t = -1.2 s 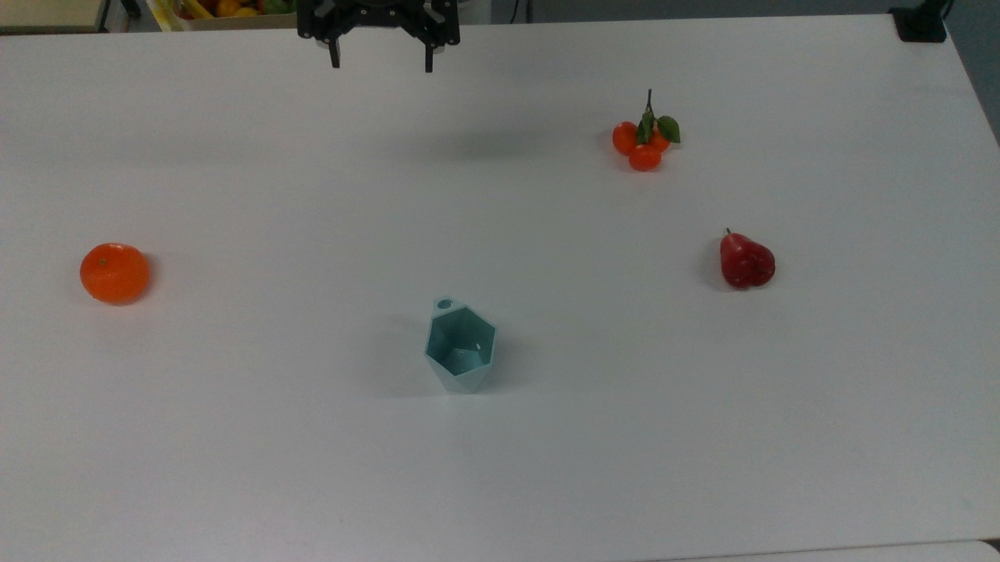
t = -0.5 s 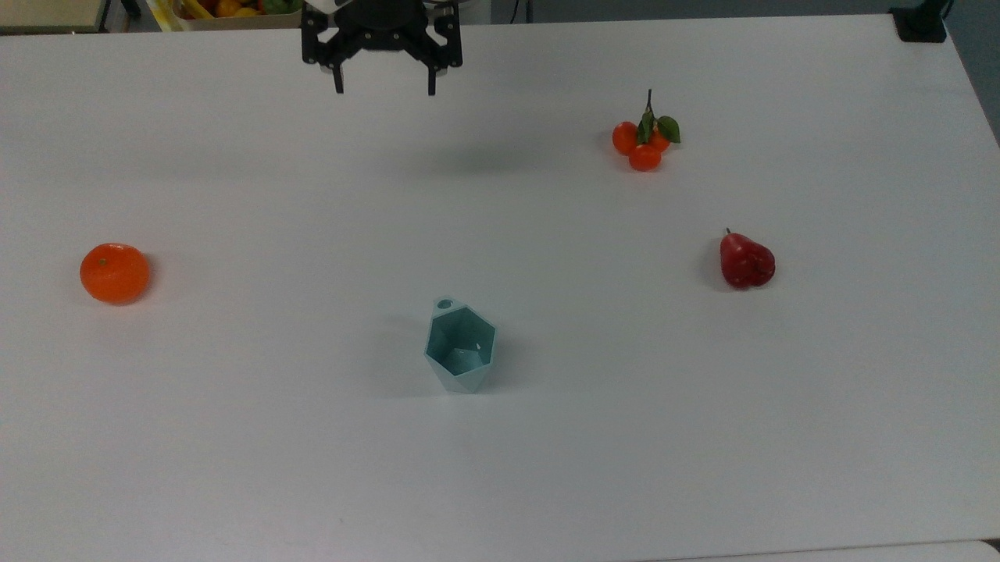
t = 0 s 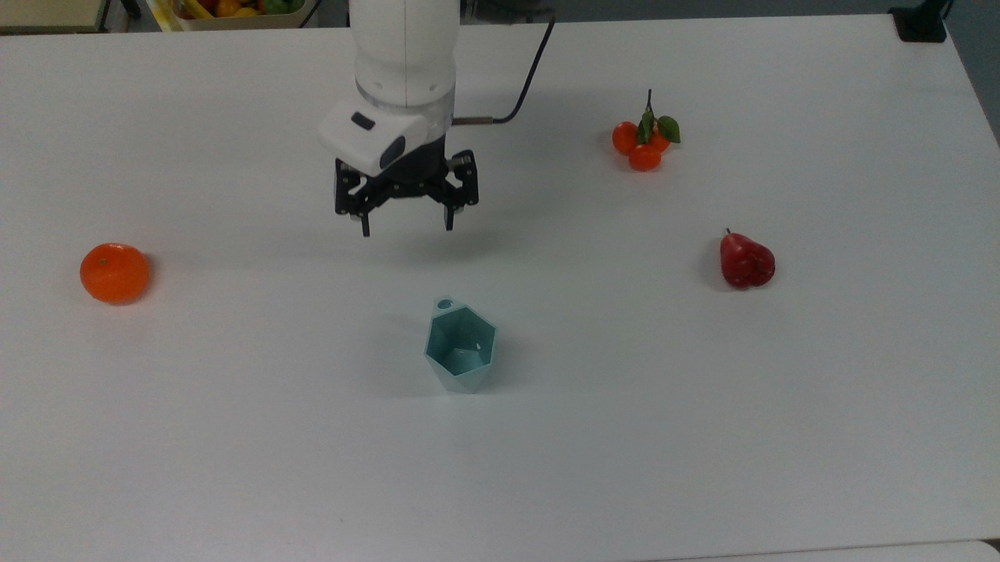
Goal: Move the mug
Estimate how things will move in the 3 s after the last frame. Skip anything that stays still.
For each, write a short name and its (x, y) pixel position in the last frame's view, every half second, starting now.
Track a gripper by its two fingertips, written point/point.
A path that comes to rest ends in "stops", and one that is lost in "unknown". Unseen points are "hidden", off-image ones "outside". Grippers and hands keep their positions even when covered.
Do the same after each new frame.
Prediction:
teal hexagonal mug: (461, 347) (461, 347) (462, 347) (462, 339) (451, 280) (435, 208) (425, 197)
gripper: (370, 230)/(446, 225) (404, 302)/(473, 292) (421, 321)/(465, 315) (439, 322)/(457, 319) (432, 244)/(451, 243) (421, 178)/(438, 178) (394, 153)/(452, 156)

